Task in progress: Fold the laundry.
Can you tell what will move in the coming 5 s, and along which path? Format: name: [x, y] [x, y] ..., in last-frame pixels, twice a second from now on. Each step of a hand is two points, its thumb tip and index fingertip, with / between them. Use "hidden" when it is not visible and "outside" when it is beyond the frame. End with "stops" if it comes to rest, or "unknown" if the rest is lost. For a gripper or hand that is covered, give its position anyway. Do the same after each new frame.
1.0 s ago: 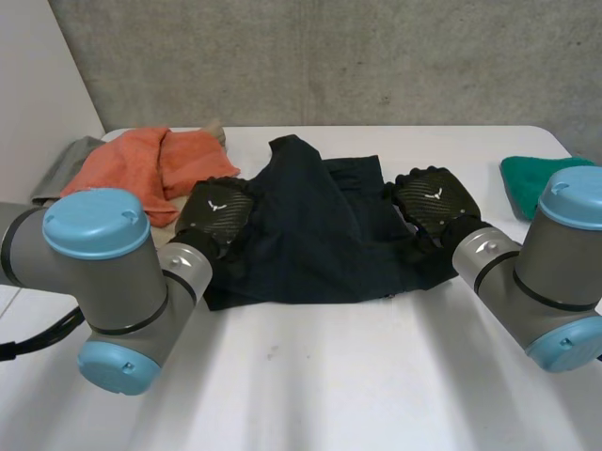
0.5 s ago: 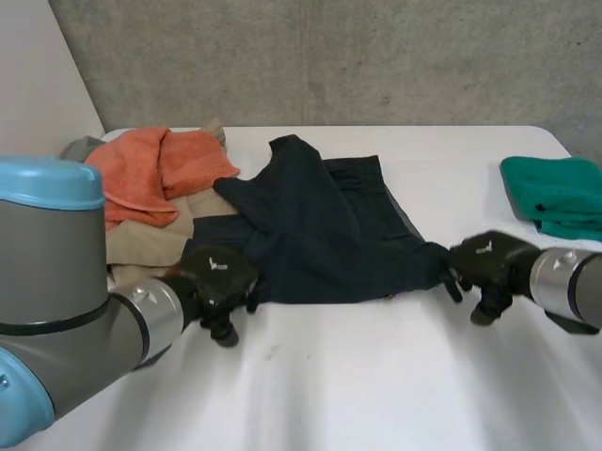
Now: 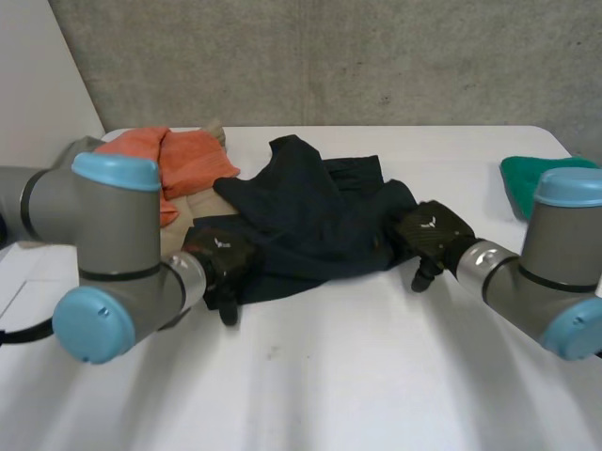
black shorts: [297, 226] [290, 223] [285, 212] [298, 204] [307, 202] [316, 204] [317, 225] [318, 220] [313, 187] [303, 141] [266, 141]
left robot hand: [229, 321]/[262, 263] [228, 273]/[252, 217] [232, 314]/[258, 258] [232, 281]/[248, 233] [236, 234]/[250, 195] [180, 145]/[185, 125] [181, 280]/[189, 245] [220, 308]/[232, 258] [210, 234]/[222, 190] [162, 117]/[173, 93] outside
right robot hand: [417, 288]/[388, 247] [388, 252]/[356, 209] [384, 207]/[361, 170] [383, 188]/[368, 167] [391, 187]/[376, 168] [398, 149]/[383, 130] [382, 180]/[366, 157] [373, 182]/[357, 160] [399, 151]/[383, 128] [443, 107]/[427, 81] outside

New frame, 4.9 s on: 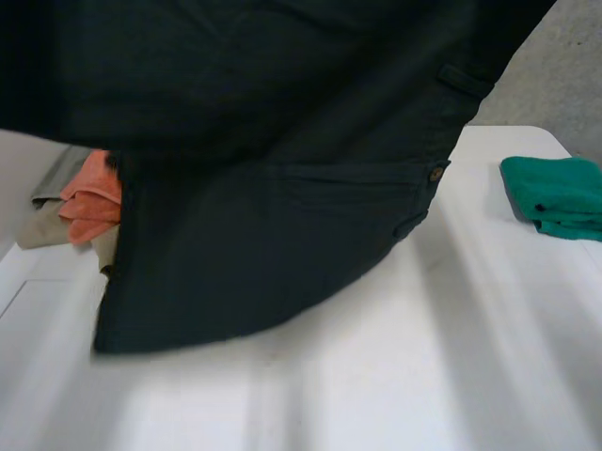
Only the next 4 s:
black shorts: [259, 122] [297, 218] [312, 258] [312, 258] [310, 246] [306, 257] [303, 268] [319, 289] [348, 318]
left robot hand: outside [230, 122]/[235, 36] [205, 115]/[215, 13] [188, 387]/[218, 343] [203, 367]/[234, 310] [209, 329]/[238, 280] [215, 291]/[242, 251] [212, 329]/[246, 293] [203, 418]/[251, 382]
right robot hand: outside [403, 139]/[397, 51] [419, 155]/[403, 65] [448, 365]/[413, 316] [415, 316]/[385, 265] [429, 331]/[393, 273] [444, 346]/[400, 281] [479, 374]/[430, 316] [528, 410]/[473, 370]

